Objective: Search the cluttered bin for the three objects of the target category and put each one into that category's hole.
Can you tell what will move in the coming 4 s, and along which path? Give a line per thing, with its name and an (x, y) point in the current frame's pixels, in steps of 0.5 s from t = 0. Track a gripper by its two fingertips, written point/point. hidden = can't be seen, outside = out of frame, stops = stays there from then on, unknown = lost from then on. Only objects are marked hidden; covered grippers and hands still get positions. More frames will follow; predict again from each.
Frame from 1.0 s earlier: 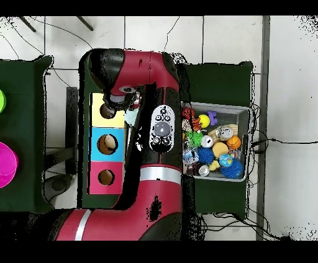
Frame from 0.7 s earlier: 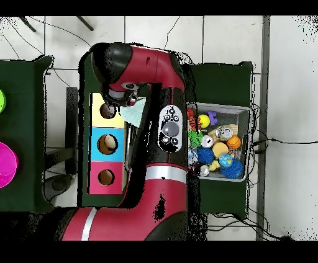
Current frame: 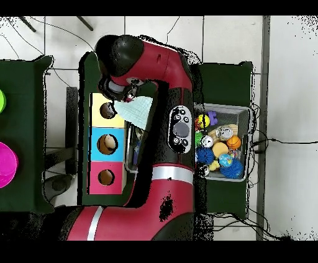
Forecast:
mint green cloth: (141, 116) (141, 115) (143, 116) (144, 116) (148, 119) stops
gripper: (118, 100)/(118, 100) (119, 100)/(119, 100) (122, 103)/(122, 103) (124, 103)/(126, 103) (121, 100)/(132, 104) (127, 98)/(138, 103) (161, 106)/(172, 112) (200, 119)/(209, 126) (203, 136)/(212, 142)

